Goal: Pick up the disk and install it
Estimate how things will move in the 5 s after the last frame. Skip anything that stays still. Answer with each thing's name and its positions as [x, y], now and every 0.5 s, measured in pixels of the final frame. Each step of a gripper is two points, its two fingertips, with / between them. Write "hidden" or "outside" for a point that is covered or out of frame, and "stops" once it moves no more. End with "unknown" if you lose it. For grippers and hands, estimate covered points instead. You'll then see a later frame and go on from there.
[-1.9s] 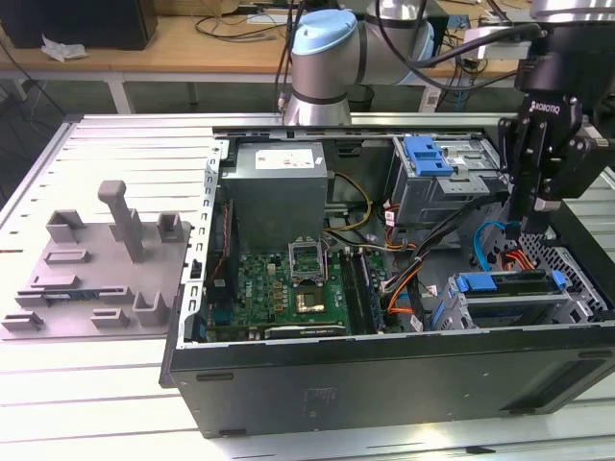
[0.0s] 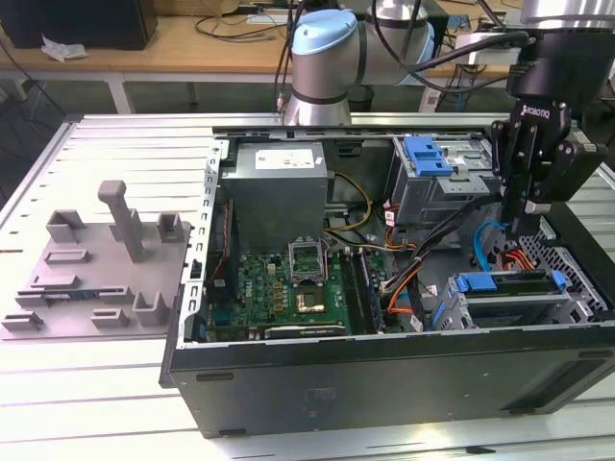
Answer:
gripper: [510, 222]/[525, 233] [512, 220]/[526, 231] [515, 224]/[529, 235] [515, 225]/[530, 237] [517, 227]/[529, 236] [517, 229]/[527, 236] [512, 232]/[515, 235] [513, 234]/[516, 238] stops

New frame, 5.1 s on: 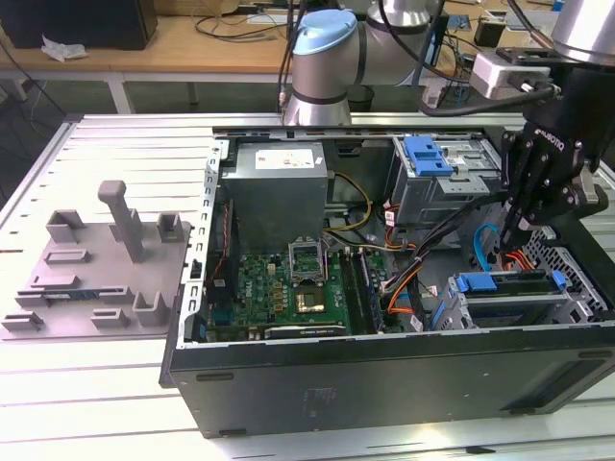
gripper: [512, 238]/[514, 242] [513, 238]/[515, 242] [515, 240]/[518, 244] [519, 245]/[522, 249] [520, 246]/[523, 250] [521, 248]/[524, 252] [522, 248]/[524, 253] [523, 249]/[525, 254] [523, 251]/[526, 256] stops

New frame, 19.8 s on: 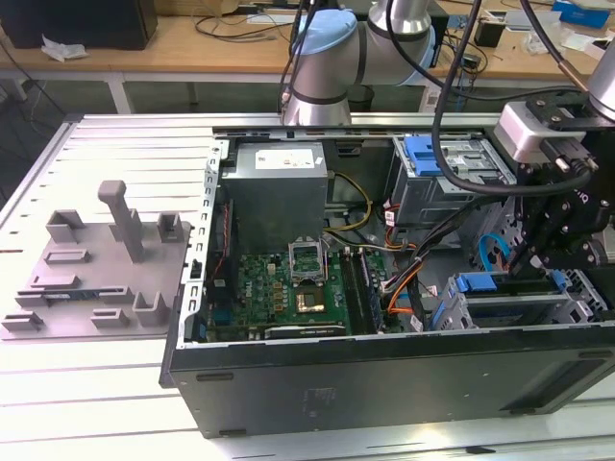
gripper: [522, 267]/[524, 272] [521, 267]/[524, 272] [521, 268]/[524, 273] [520, 269]/[523, 274] [519, 270]/[522, 275] [519, 271]/[521, 276] [518, 272]/[521, 277] [518, 272]/[521, 277] [518, 266]/[524, 277] [521, 254]/[530, 270] [524, 242]/[534, 258]

